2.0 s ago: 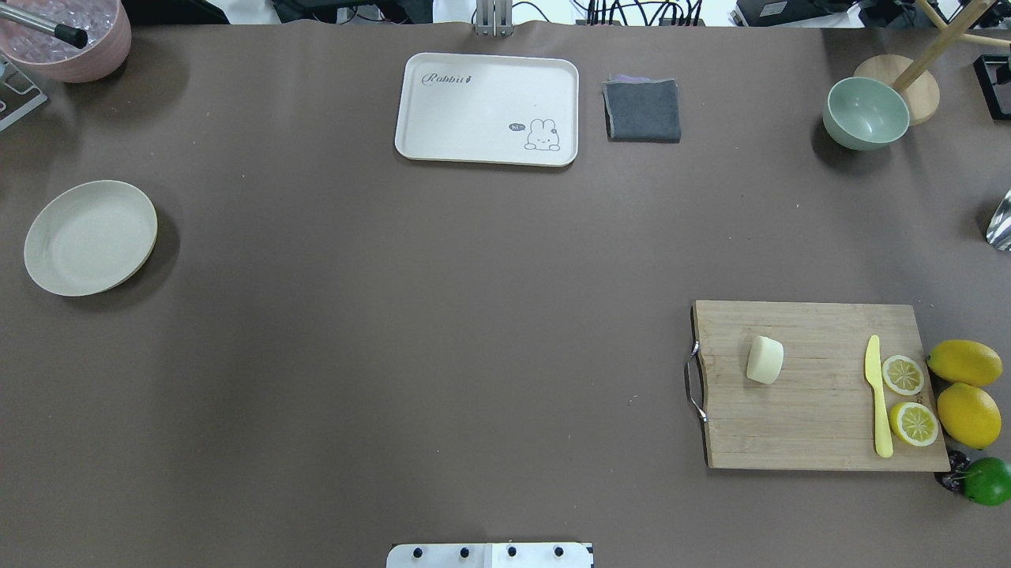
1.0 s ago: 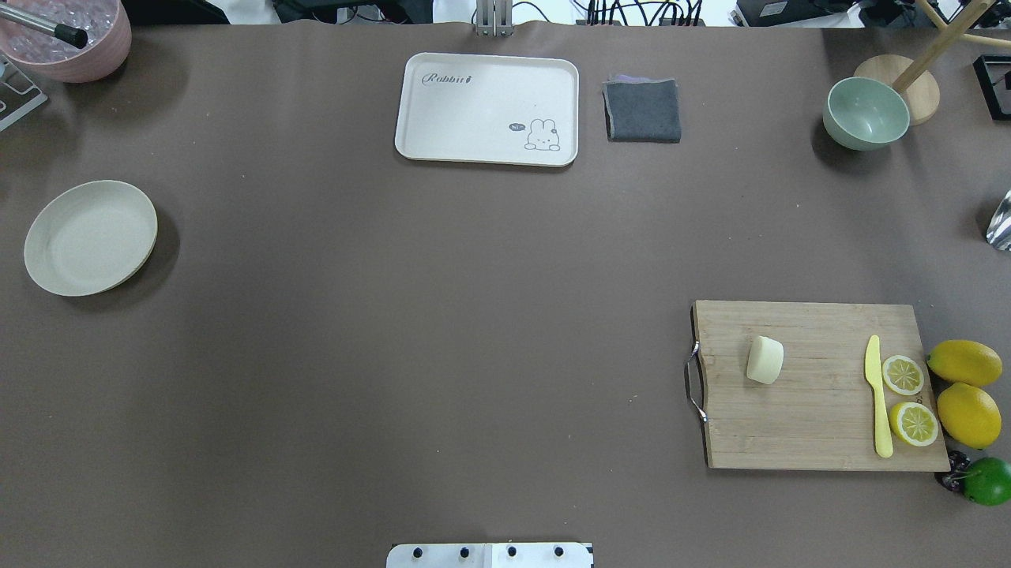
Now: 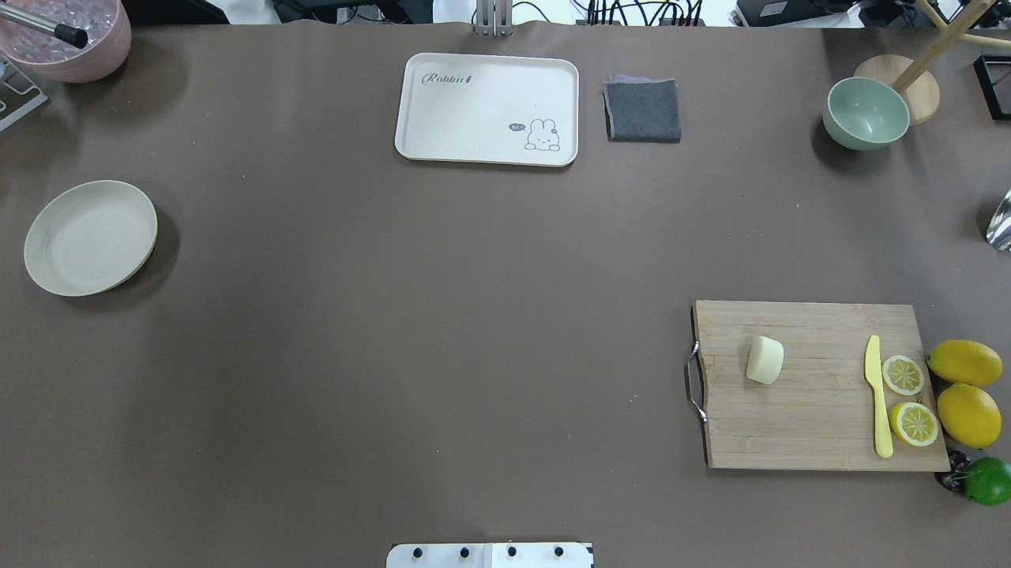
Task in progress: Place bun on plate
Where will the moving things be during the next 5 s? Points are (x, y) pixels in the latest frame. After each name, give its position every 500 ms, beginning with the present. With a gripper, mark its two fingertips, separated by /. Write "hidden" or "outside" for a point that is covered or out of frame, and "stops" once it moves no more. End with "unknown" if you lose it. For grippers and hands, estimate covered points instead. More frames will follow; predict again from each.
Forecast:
round cream plate: (90, 238) (90, 238) (90, 238) (90, 238) (90, 238) (90, 238) (90, 238) (93, 238) (83, 240) (181, 217) (290, 192)
robot's left gripper: outside outside outside outside outside/(29, 231) (7, 231)/(45, 245) (10, 235)/(45, 247) (27, 240)/(40, 245) (23, 219)/(25, 220) (66, 141)/(68, 142) (195, 110)/(197, 109)
robot's right gripper: outside outside outside outside (1009, 71)/outside (1009, 71)/outside (1009, 70)/outside (1007, 65)/outside (1005, 60)/outside (989, 67)/outside (982, 70)/outside

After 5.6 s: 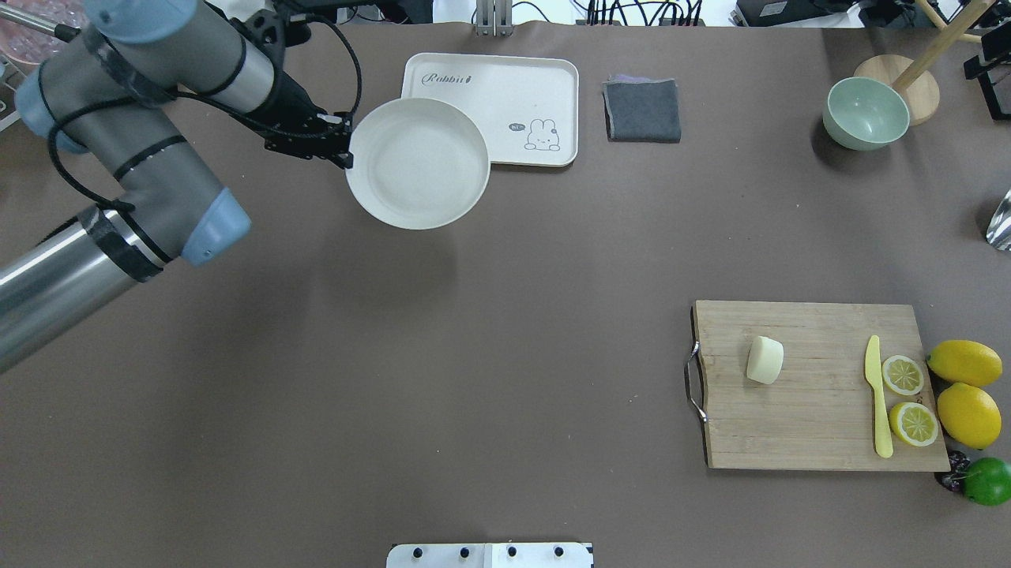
round cream plate: (417, 163) (497, 258) (509, 293) stops
robot's left gripper: (350, 166)/(353, 165) (430, 258)/(432, 258) (431, 286)/(455, 286) (355, 209)/(407, 210) (203, 98)/(253, 106) (80, 51)/(129, 64) (29, 42)/(79, 53) (0, 28)/(51, 40) outside/(43, 45) outside/(35, 55) outside/(26, 63)
robot's right gripper: (967, 74)/outside (948, 84)/outside (947, 85)/(1009, 83) (918, 91)/(979, 89) (859, 127)/(918, 125) (780, 192)/(839, 191) (745, 270)/(807, 272) (730, 328)/(794, 333) (746, 350)/(809, 353) (742, 354)/(803, 357) (752, 361)/(777, 362)

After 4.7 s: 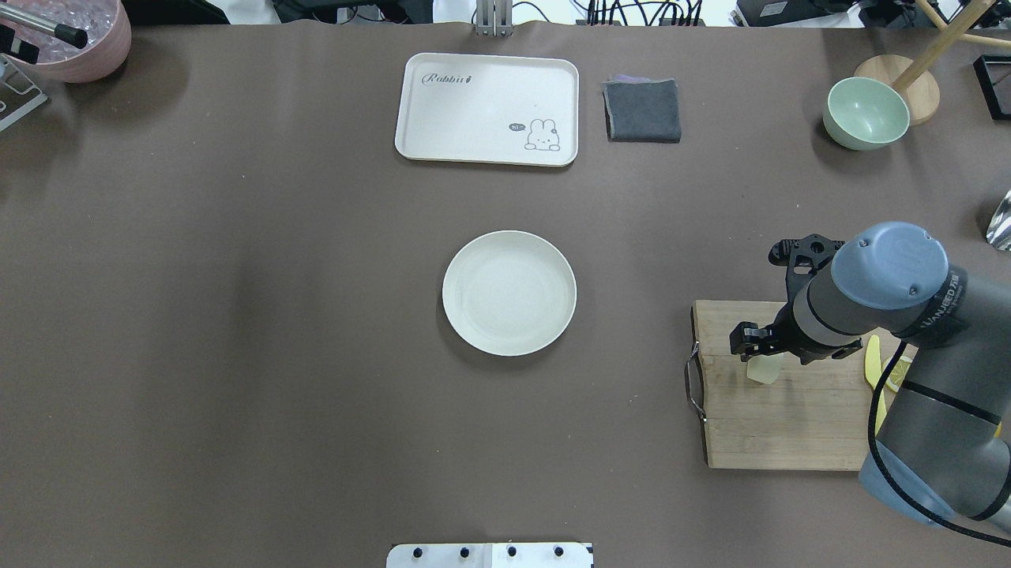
white steamed bun: (765, 360) (762, 352) (699, 294) (634, 259) (578, 248) (537, 267) (507, 300) (489, 318) (479, 324) stops
robot's left gripper: outside/(32, 58) outside/(24, 65) outside/(29, 67) outside/(35, 66) outside/(39, 61) outside/(38, 62) outside/(34, 66) outside/(32, 66) outside/(20, 57) outside outside
robot's right gripper: (745, 357)/(795, 359) (756, 353)/(764, 353) (707, 294)/(714, 294) (620, 245)/(625, 246) (561, 240)/(567, 240) (537, 263)/(543, 263) (500, 286)/(540, 281) (482, 277)/(541, 269) (564, 202)/(623, 201) (727, 103)/(789, 99) (895, 62)/(960, 49)

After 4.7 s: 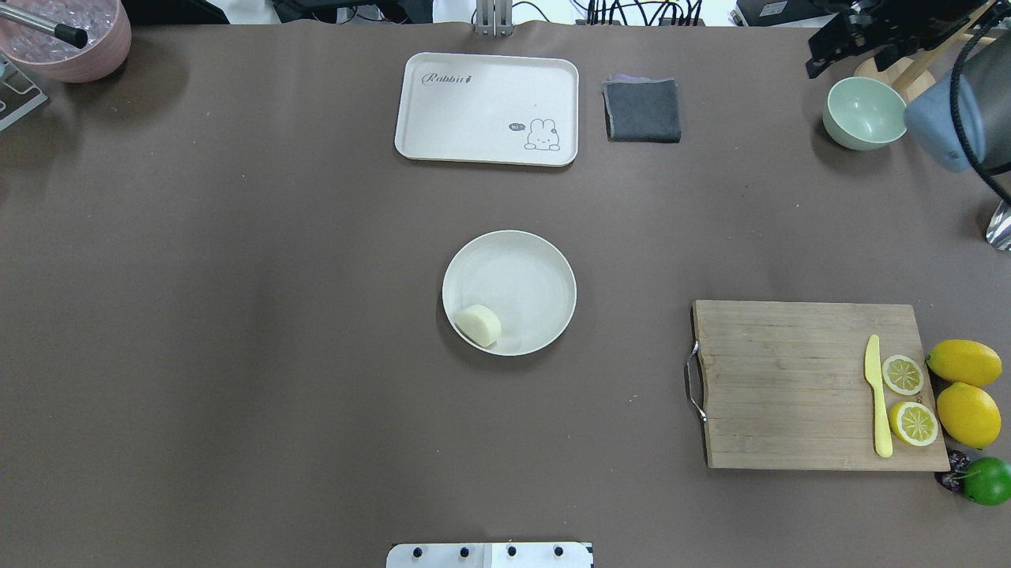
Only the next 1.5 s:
robot's right gripper: (811, 75)/(875, 67) (949, 64)/outside (1002, 79)/outside outside

